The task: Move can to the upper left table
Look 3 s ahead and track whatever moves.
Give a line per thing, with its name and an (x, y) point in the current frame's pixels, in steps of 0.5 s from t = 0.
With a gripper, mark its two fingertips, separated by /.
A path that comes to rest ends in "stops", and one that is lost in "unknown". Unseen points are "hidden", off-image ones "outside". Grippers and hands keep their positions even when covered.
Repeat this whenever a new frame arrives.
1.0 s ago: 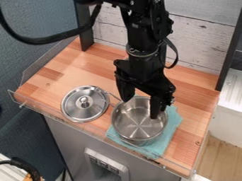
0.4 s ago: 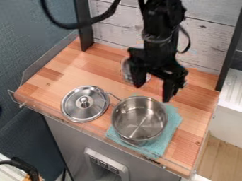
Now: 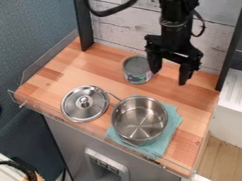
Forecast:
tuna can: (137, 70) (137, 70) (136, 70) (133, 69) (115, 69) (92, 67) (74, 65)
black robot gripper: (155, 73)/(182, 85) (168, 71)/(194, 81) (160, 70)/(184, 78) (151, 68)/(173, 76) (132, 69)/(153, 77) (105, 69)/(126, 77) (80, 67)/(101, 75)

